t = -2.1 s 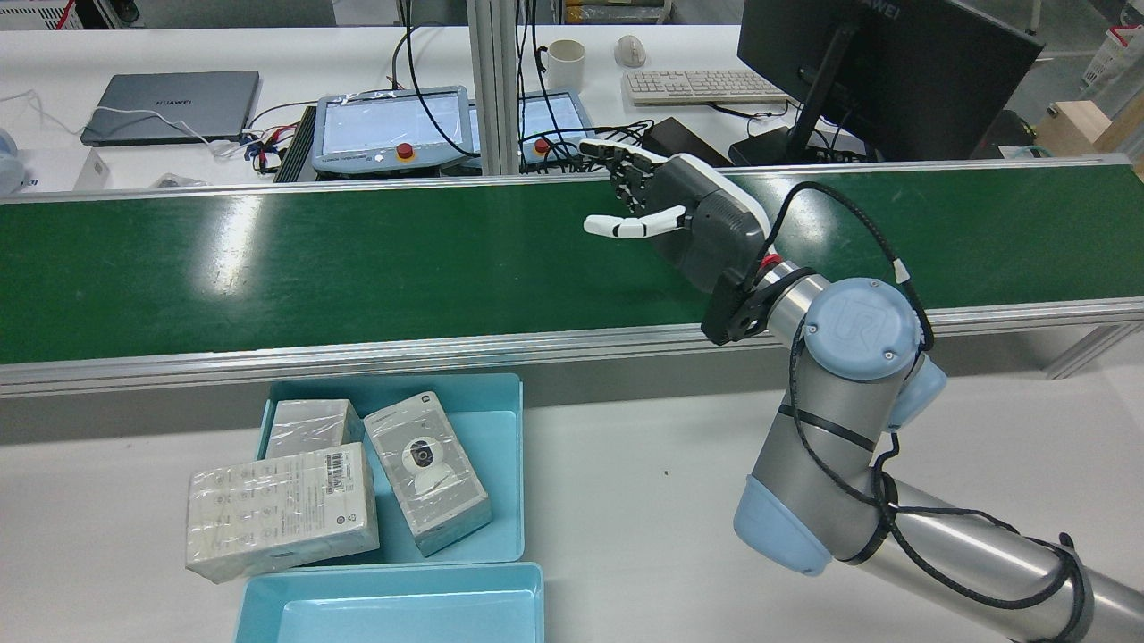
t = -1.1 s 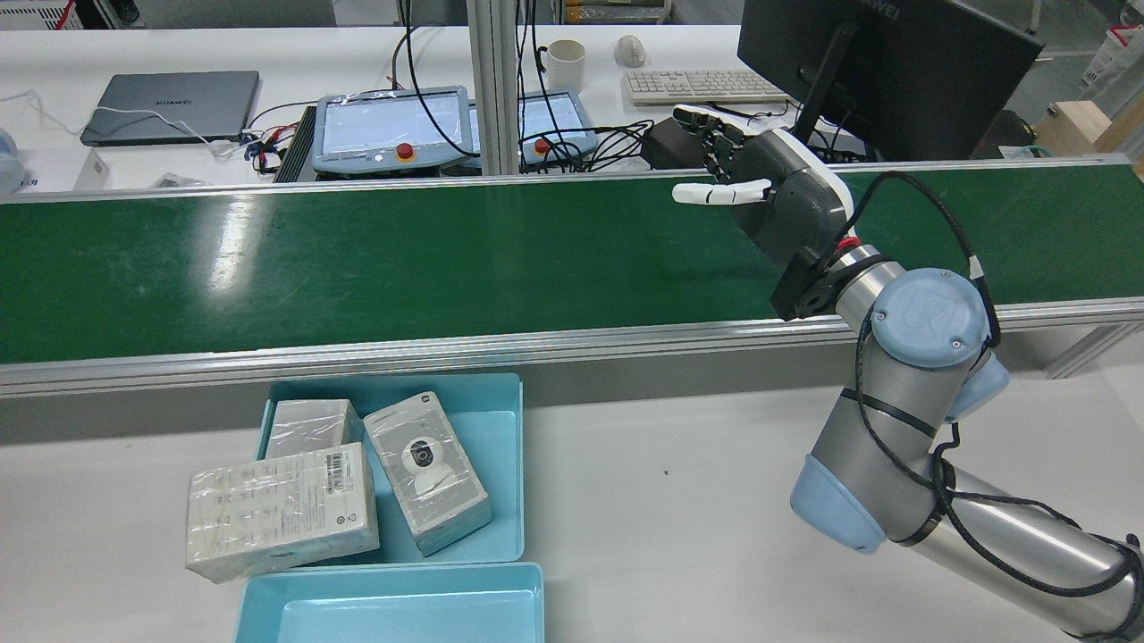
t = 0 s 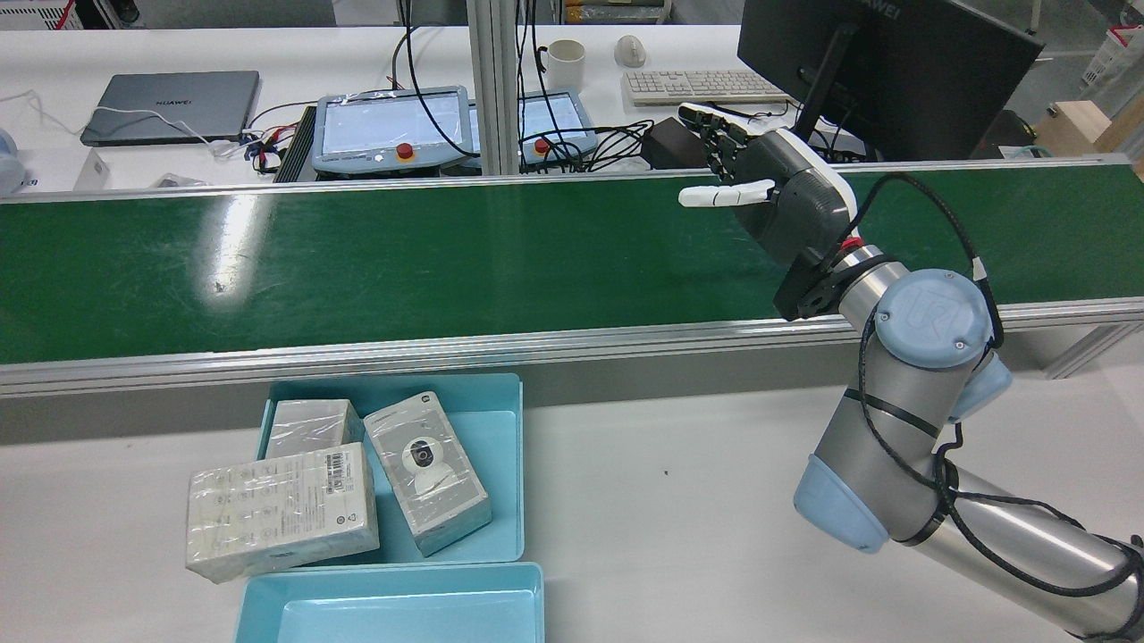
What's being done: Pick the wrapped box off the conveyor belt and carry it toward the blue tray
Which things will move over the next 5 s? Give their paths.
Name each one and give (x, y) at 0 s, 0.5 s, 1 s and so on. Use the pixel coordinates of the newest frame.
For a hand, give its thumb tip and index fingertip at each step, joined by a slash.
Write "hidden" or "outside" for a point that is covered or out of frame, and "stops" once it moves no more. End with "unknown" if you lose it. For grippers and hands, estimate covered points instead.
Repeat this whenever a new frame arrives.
plastic-wrapped white box: hidden hidden (0, 243) (0, 241) (0, 239) (22, 237) (56, 234) (87, 232) (118, 231) (155, 229) (190, 227)
five-fingered robot hand: (679, 197)/(679, 109) (675, 205)/(672, 121) (670, 212)/(667, 128) (675, 216)/(672, 132) (677, 218)/(674, 134) (668, 212)/(668, 128) (665, 209)/(656, 121) stops

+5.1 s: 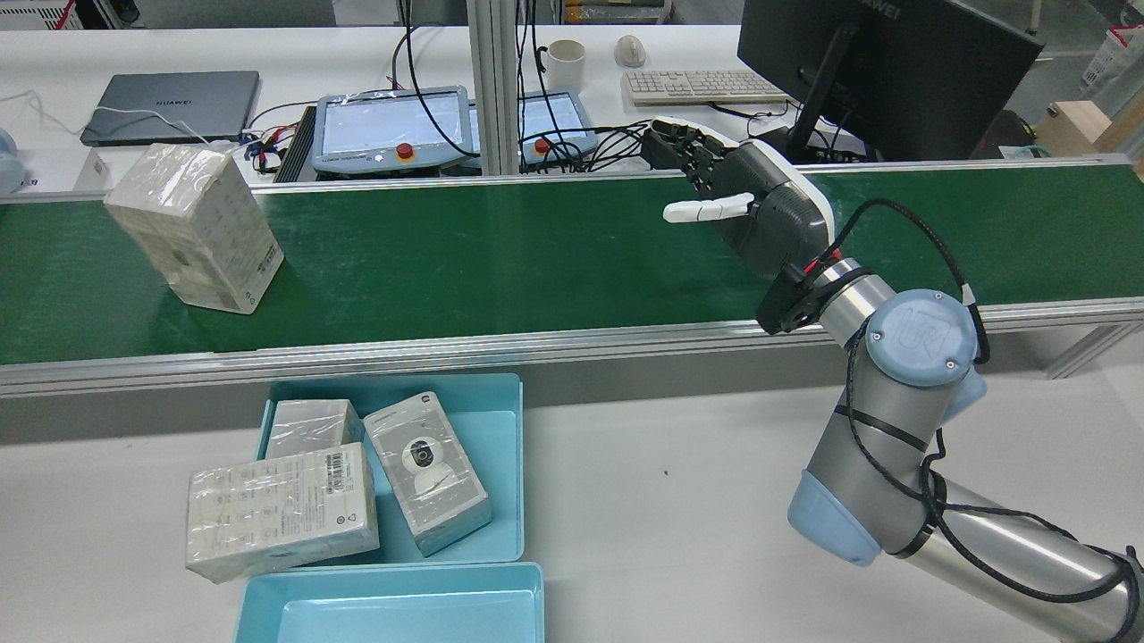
plastic-wrapped white box: (195, 227) (234, 225) (269, 223) (304, 222) (338, 221) (373, 220) (407, 218) (440, 217) (473, 215) (506, 214) (540, 213)
five-fingered robot hand: (665, 213)/(654, 123) (661, 215)/(651, 125) (653, 225)/(644, 137) (650, 228)/(640, 142) (647, 231)/(637, 146) (644, 234)/(633, 150) (639, 234)/(630, 151) (637, 235)/(628, 152) stops

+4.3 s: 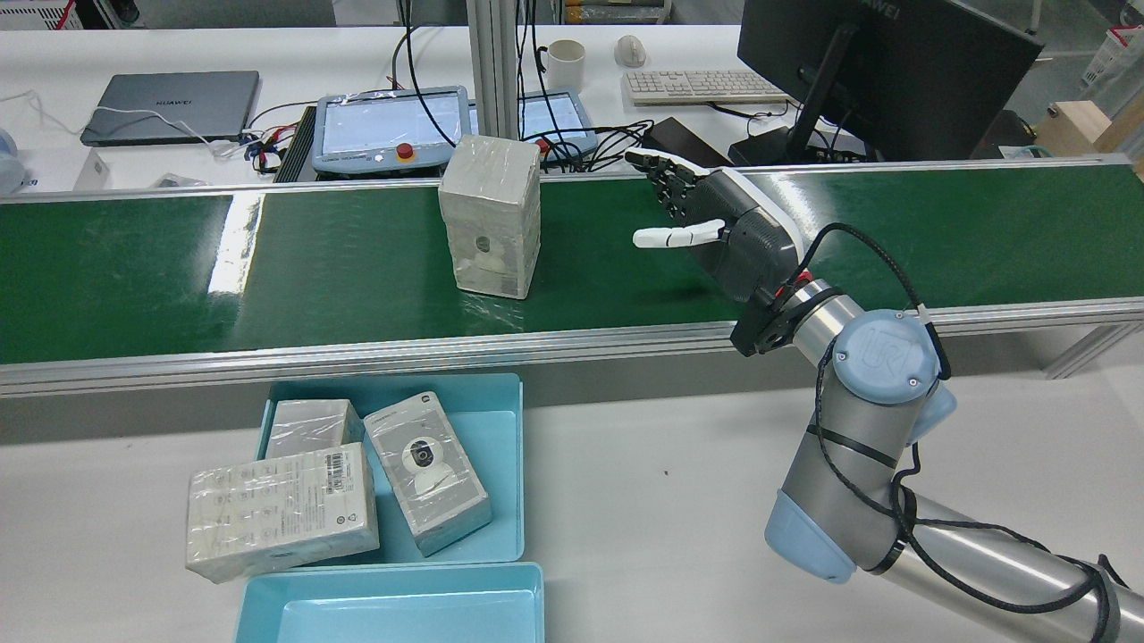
plastic-wrapped white box: (490, 214) (523, 213) (557, 212) (590, 211) (619, 211) (639, 214) (633, 210) (571, 211) (473, 294) (410, 370) (400, 395)
five-fingered robot hand: (635, 238)/(626, 154) (633, 240)/(625, 155) (631, 242)/(624, 157) (629, 245)/(624, 159) (629, 243)/(628, 163) (633, 238)/(635, 170) (635, 216)/(639, 164) (584, 196)/(596, 155) (483, 272)/(490, 213) (423, 380)/(403, 272) (422, 397)/(377, 259)

